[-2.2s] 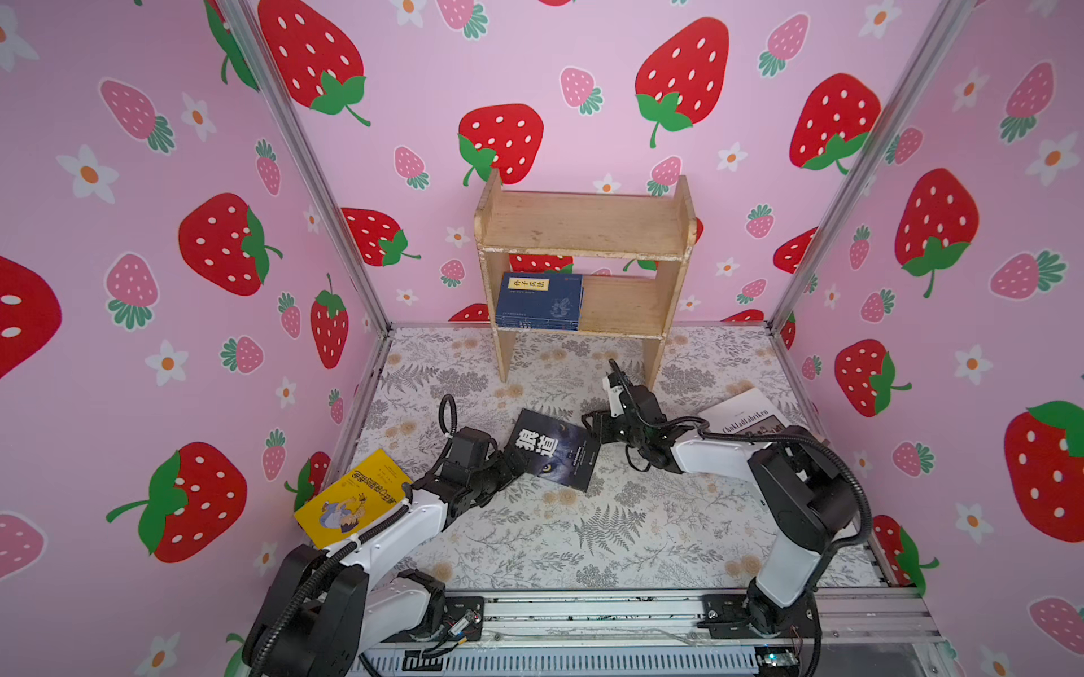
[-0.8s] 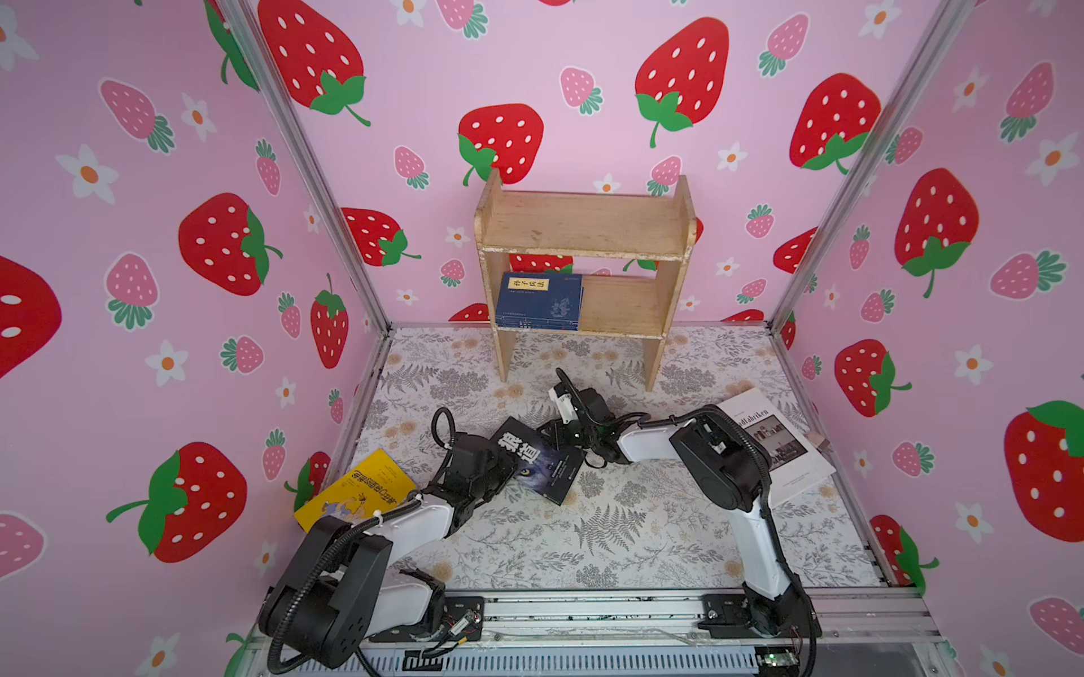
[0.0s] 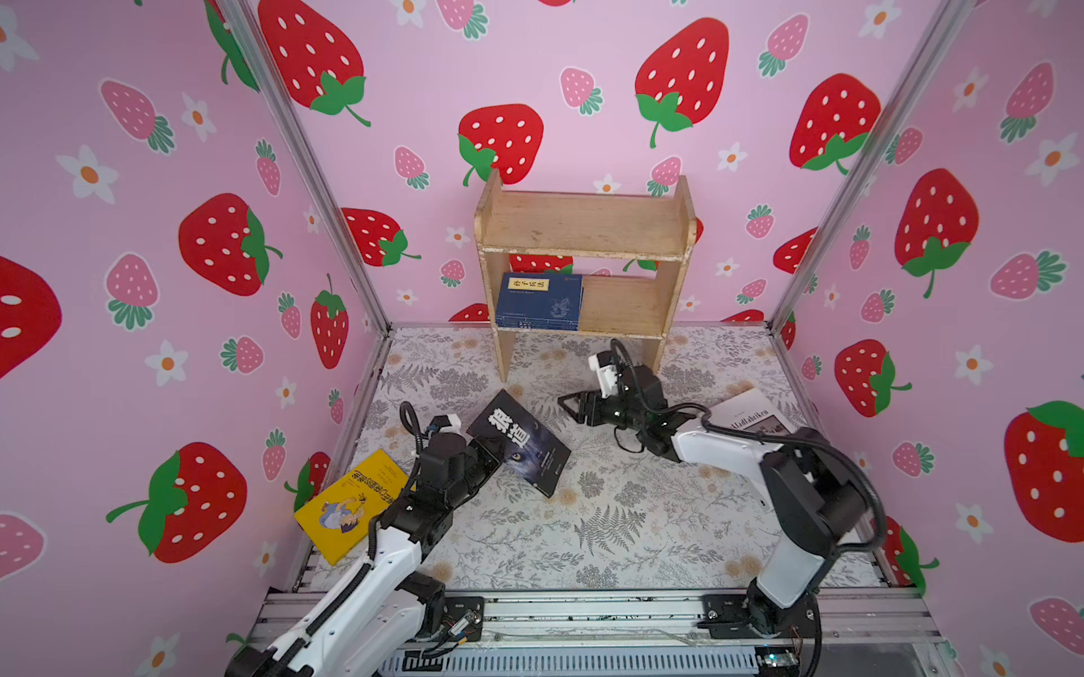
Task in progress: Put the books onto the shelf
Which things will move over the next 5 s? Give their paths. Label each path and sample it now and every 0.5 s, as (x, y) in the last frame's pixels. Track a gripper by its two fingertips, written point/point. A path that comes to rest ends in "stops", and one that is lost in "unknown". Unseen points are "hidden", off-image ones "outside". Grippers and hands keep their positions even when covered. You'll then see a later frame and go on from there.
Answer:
black book with white characters: (518, 443) (523, 308) (522, 220) (530, 198) (534, 204) (535, 209) (535, 210) (535, 210) (535, 210) (535, 210) (545, 220)
robot's left gripper: (506, 438)/(509, 435) (506, 310)/(508, 307) (504, 212)/(506, 209) (511, 205)/(513, 202) (515, 218)/(521, 203) (504, 232)/(521, 199) (455, 234)/(479, 207) (469, 227)/(490, 208) (461, 212)/(487, 199) (473, 206)/(496, 198) (492, 214)/(512, 205)
robot's right gripper: (558, 401)/(574, 399) (615, 334)/(641, 327) (626, 330)/(655, 324) (623, 327)/(652, 321) (608, 302)/(639, 296) (596, 257)/(627, 255) (585, 253)/(617, 250) (584, 249)/(617, 246) (582, 244)/(612, 241) stops

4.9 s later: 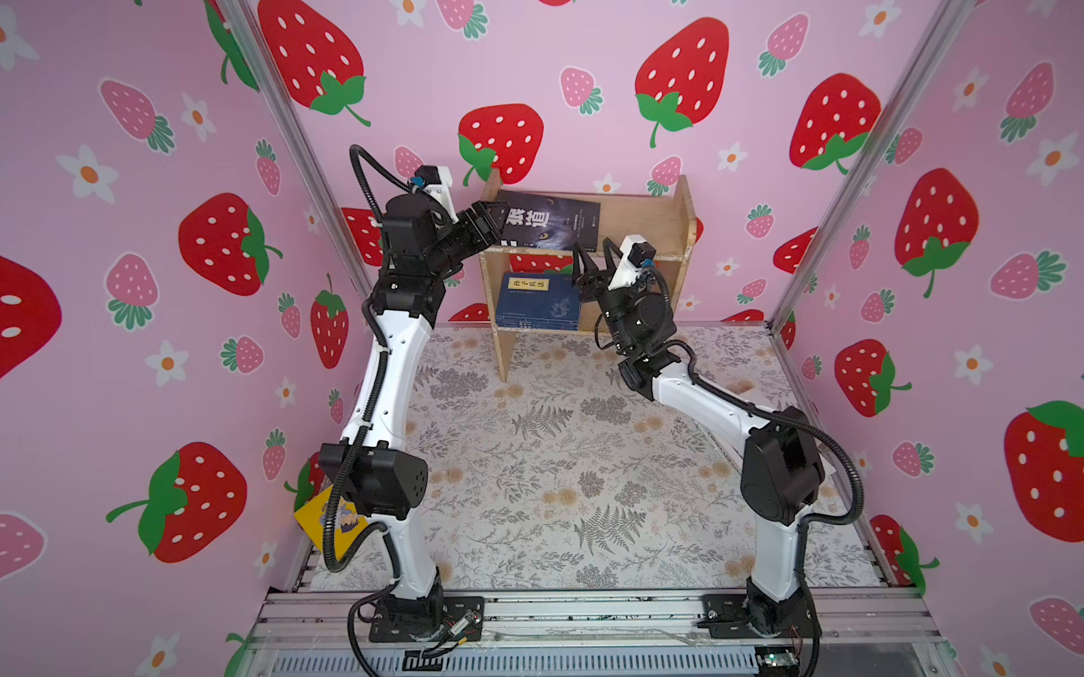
yellow book: (356, 504) (356, 504) (356, 504) (356, 504) (356, 504) (358, 502) (368, 486) (388, 454) (401, 437) (414, 422) (418, 416)
robot's left gripper: (488, 213)/(509, 204) (469, 229)/(497, 218) (430, 297)/(462, 280) (363, 442)/(389, 404) (334, 526)/(342, 479) (326, 555)/(328, 508) (323, 547)/(330, 502) (359, 490)/(377, 453) (364, 475)/(384, 443) (395, 455)/(419, 431) (400, 414)/(431, 393)
robot's right gripper: (578, 242)/(606, 240) (589, 256)/(620, 253) (649, 278)/(687, 278) (640, 366)/(680, 367) (631, 385)/(667, 387) (629, 386)/(665, 389) (629, 388)/(664, 391) (563, 392)/(593, 386) (479, 406)/(497, 395) (454, 409)/(469, 401) (463, 418)/(480, 411)

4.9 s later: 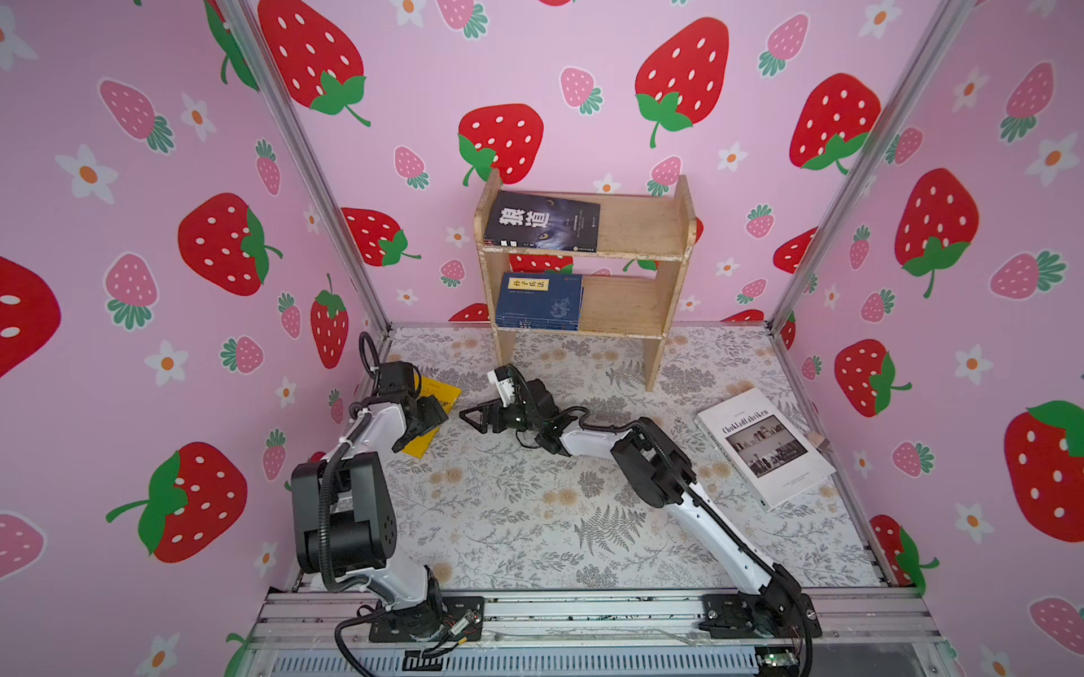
yellow book: (418, 416) (418, 416) (418, 416) (445, 437) (467, 463) (471, 469) (504, 467) (557, 463) (569, 462) stops
robot's left gripper: (407, 433)/(437, 412) (383, 380)/(413, 358) (388, 393)/(411, 367) (427, 400)/(449, 375) (457, 408)/(485, 385) (410, 472)/(434, 440) (441, 458)/(463, 430) (523, 446)/(549, 426) (520, 458)/(546, 440) (514, 497)/(538, 474) (538, 494)/(558, 469)
robot's right gripper: (458, 415)/(475, 409) (488, 426)/(510, 418) (518, 415)/(545, 403) (537, 415)/(568, 404) (541, 430)/(574, 424) (524, 469)/(552, 463) (518, 468)/(544, 462) (596, 442)/(629, 444) (603, 439)/(632, 439) (574, 416)/(602, 410) (568, 436)/(593, 429)

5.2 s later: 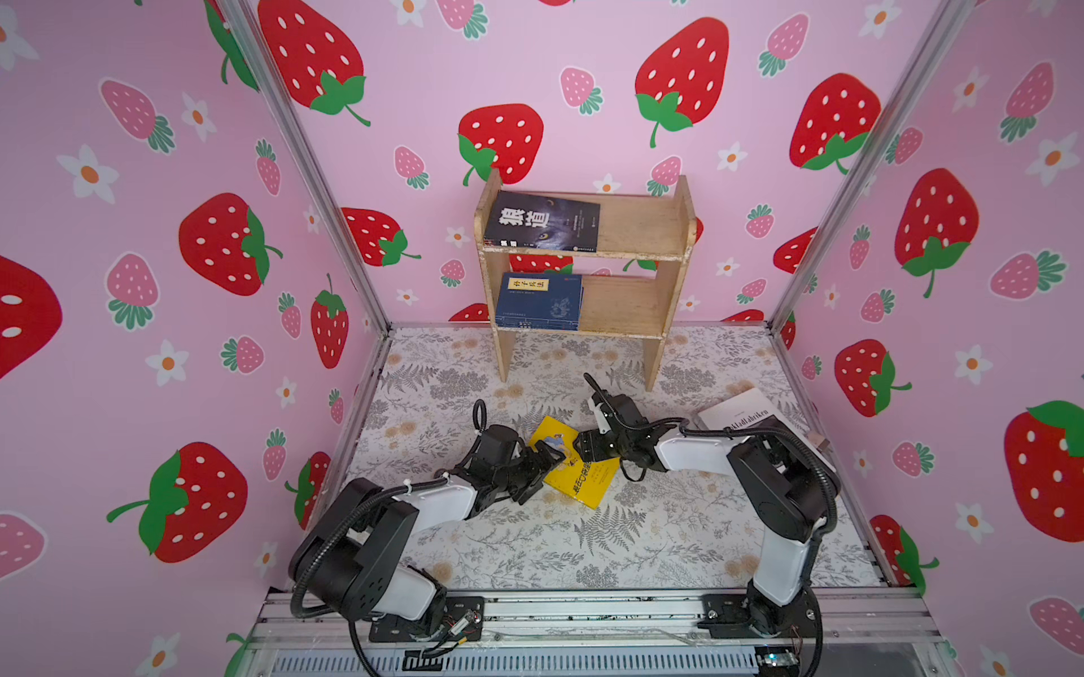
yellow book: (572, 462) (572, 457) (568, 454) (564, 451) (560, 449) (560, 451) (558, 452) (547, 438) (517, 343) (512, 279) (516, 262)
robot's left gripper: (547, 477)/(567, 452) (543, 464)/(564, 442) (550, 461)/(569, 442) (556, 452)/(568, 433) (553, 458)/(564, 445) (556, 458)/(558, 456) (558, 456)/(560, 454) (550, 441)/(552, 439) (526, 357)/(529, 356) (523, 293)/(526, 293) (527, 278)/(530, 277)
robot's right gripper: (573, 447)/(598, 442) (574, 442)/(598, 438) (579, 437)/(593, 434) (574, 434)/(584, 433) (566, 438)/(576, 437) (566, 440)/(575, 439) (569, 443)/(582, 442) (595, 404)/(616, 406) (613, 367)/(632, 372) (616, 344)/(627, 346) (563, 335)/(564, 333)

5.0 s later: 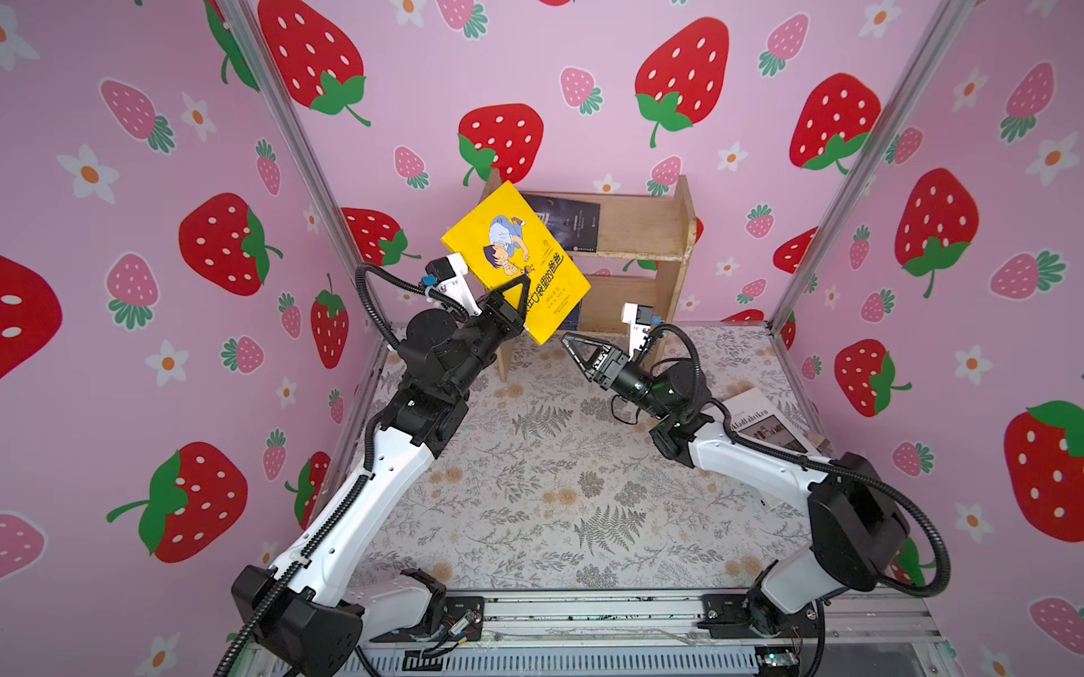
yellow book: (515, 262) (525, 262) (535, 267) (558, 268) (581, 266) (571, 278) (569, 266) (559, 242) (550, 218) stops
robot's left gripper: (527, 279)/(530, 278) (540, 280)/(542, 279) (543, 283)/(545, 282) (531, 292)/(547, 283) (520, 287)/(532, 280) (537, 287)/(542, 285) (537, 278)/(538, 277) (511, 215)/(512, 212) (521, 217)/(521, 213) stops
robot's right gripper: (565, 336)/(566, 335) (555, 318)/(553, 317) (556, 315)/(555, 316) (581, 309)/(581, 310) (603, 311)/(602, 311) (601, 319)/(601, 320) (605, 309)/(602, 311) (637, 270)/(644, 270) (626, 230)/(644, 229) (599, 237)/(621, 236) (595, 232)/(617, 232)

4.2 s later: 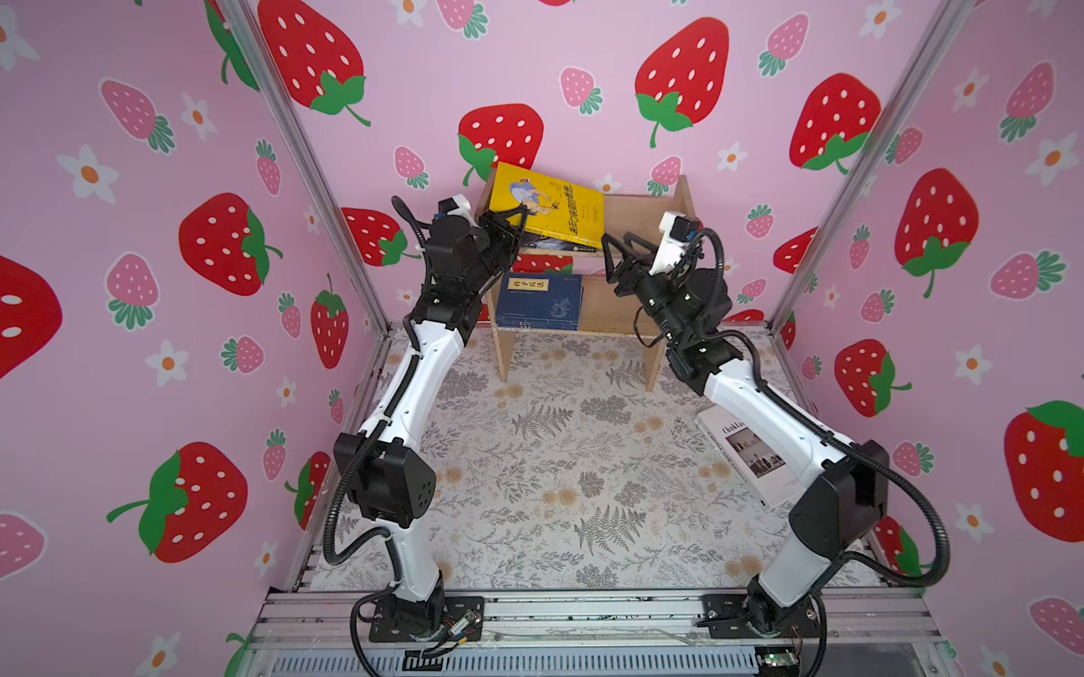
robot's left gripper: (523, 211)/(524, 207) (522, 210)/(523, 206) (517, 221)/(521, 206) (485, 228)/(497, 202) (477, 270)/(491, 249) (489, 259)/(502, 244) (490, 257)/(501, 242) (486, 260)/(497, 244) (490, 316)/(508, 301) (544, 367)/(570, 365) (604, 427)/(633, 428)
robot's right gripper: (605, 235)/(626, 234) (602, 226)/(624, 227) (593, 232)/(615, 232) (591, 229)/(612, 230) (591, 230)/(612, 230) (591, 231)/(611, 231) (579, 232)/(598, 231) (576, 231)/(598, 230) (635, 272)/(673, 272) (755, 346)/(803, 371) (782, 393)/(819, 423)

